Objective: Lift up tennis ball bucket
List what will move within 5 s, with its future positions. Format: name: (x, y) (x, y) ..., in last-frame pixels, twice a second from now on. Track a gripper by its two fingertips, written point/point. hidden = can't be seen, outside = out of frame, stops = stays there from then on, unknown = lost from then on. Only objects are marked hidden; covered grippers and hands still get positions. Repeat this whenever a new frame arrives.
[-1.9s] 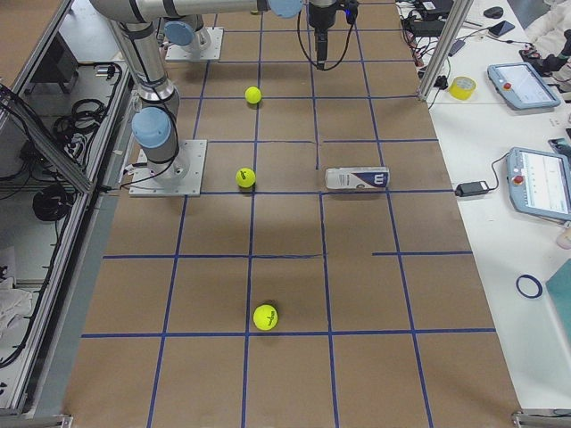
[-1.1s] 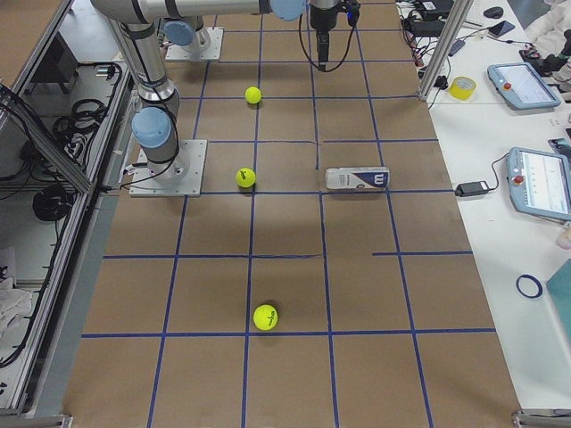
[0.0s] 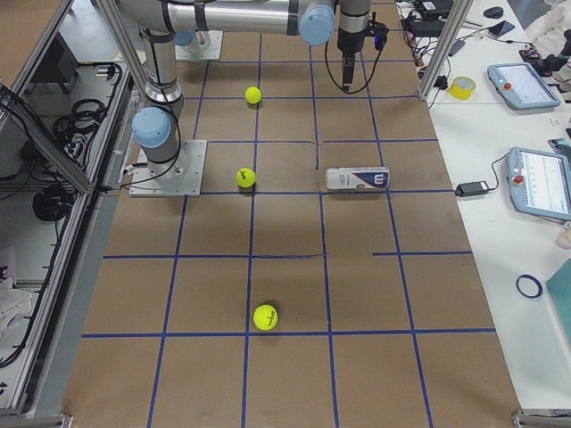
clear tennis ball can: (357, 178) (357, 178) (357, 178) (357, 178) (357, 178) (357, 177) (356, 152) (356, 118) (350, 97) (340, 88) (335, 84)
left gripper: (346, 91)/(346, 82) (373, 133)/(374, 122) (384, 159)/(385, 147) (386, 175)/(385, 162) (386, 185)/(385, 172) (386, 184)/(385, 171) (384, 152)/(380, 140) (381, 107)/(372, 98) (371, 79)/(357, 73) (353, 68)/(336, 64) (345, 62)/(325, 61)

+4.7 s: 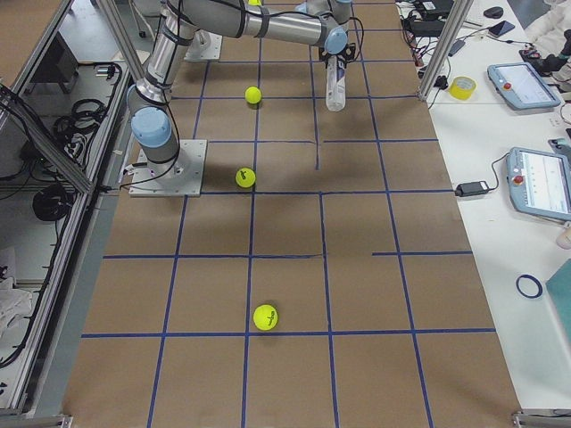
left gripper: (345, 62)/(326, 61) (345, 62)/(324, 61) (344, 62)/(322, 61) (345, 61)/(322, 59) (352, 61)/(328, 54) (347, 60)/(330, 52) (341, 59)/(331, 51) (335, 59)/(329, 50) (328, 59)/(324, 50) (321, 59)/(320, 51) (320, 59)/(320, 51)
right gripper: outside outside outside outside outside outside (335, 49)/(345, 49) (334, 53)/(344, 53) (332, 59)/(341, 59) (330, 64)/(338, 64) (333, 59)/(340, 59)

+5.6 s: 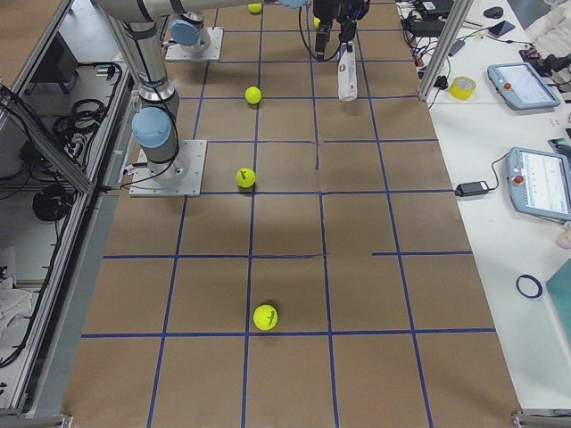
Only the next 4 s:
clear tennis ball can: (347, 71) (348, 63) (349, 55) stops
right gripper: (343, 45)/(351, 45) (344, 40)/(352, 40) (346, 36)/(353, 36) (347, 33)/(354, 33) (348, 32)/(354, 32) (349, 32)/(354, 32) (351, 23)/(356, 21) (352, 19)/(356, 17) (352, 17)/(356, 15)

